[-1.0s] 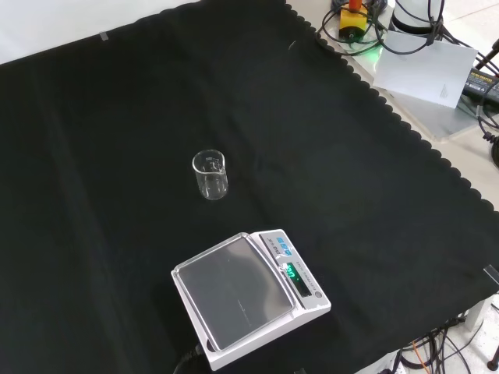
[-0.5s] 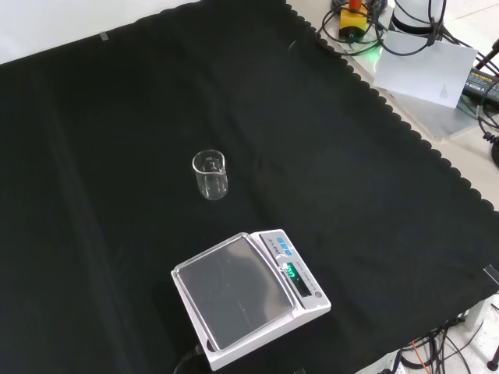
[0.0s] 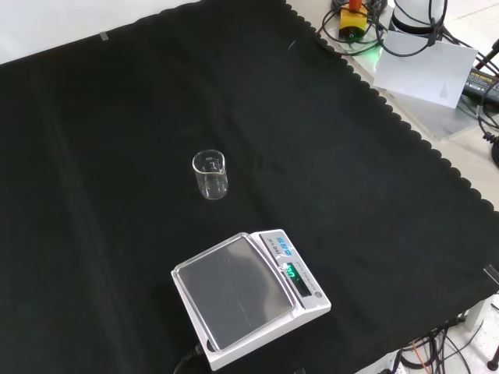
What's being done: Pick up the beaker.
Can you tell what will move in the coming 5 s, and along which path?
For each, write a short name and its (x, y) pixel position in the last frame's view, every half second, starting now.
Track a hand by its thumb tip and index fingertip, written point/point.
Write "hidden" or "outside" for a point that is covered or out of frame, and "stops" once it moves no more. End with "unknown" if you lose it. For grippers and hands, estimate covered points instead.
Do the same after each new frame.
white five-fingered robot hand: outside (271, 5)/(200, 0) (252, 37)/(181, 22) (241, 64)/(170, 50) (233, 90)/(163, 83) (229, 115)/(161, 112) (225, 130)/(157, 127) (227, 153)/(162, 156) (231, 163)/(168, 168) (235, 172)/(173, 180) (235, 177)/(178, 188)

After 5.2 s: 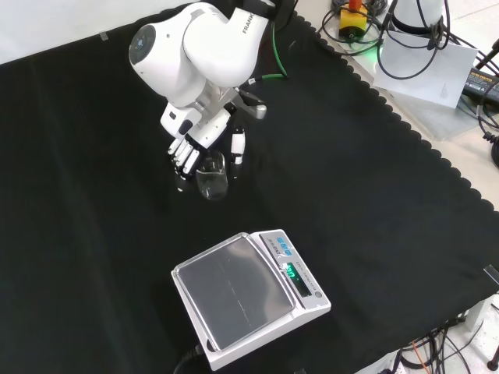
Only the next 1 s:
white five-fingered robot hand: (235, 178)/(180, 190) (231, 180)/(196, 189) (232, 182)/(198, 190)

